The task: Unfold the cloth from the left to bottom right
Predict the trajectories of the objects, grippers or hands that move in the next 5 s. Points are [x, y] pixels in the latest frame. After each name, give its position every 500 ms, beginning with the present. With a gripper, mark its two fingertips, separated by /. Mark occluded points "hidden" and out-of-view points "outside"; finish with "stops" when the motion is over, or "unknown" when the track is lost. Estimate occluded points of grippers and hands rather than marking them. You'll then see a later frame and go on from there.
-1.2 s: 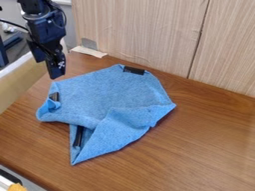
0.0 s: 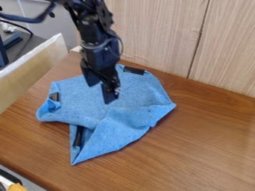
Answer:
blue cloth: [106, 108] [106, 108] [106, 108] [106, 109] [106, 109] [106, 107] [107, 108] [113, 119] stops
black robot gripper: [92, 85]/[110, 102] [103, 92]/[117, 108] [113, 100]/[125, 114] [118, 107]/[126, 116] [120, 114]/[124, 116] [127, 103]/[130, 104] [141, 122]/[145, 125] [148, 163]/[152, 168] [146, 161]/[154, 180] [146, 147]/[157, 180] [149, 124]/[164, 164]

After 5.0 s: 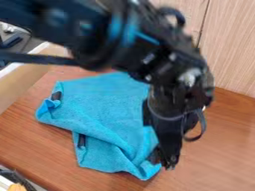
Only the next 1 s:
black robot gripper: [149, 124]/[164, 164] [147, 113]/[161, 153] [147, 113]/[161, 153]

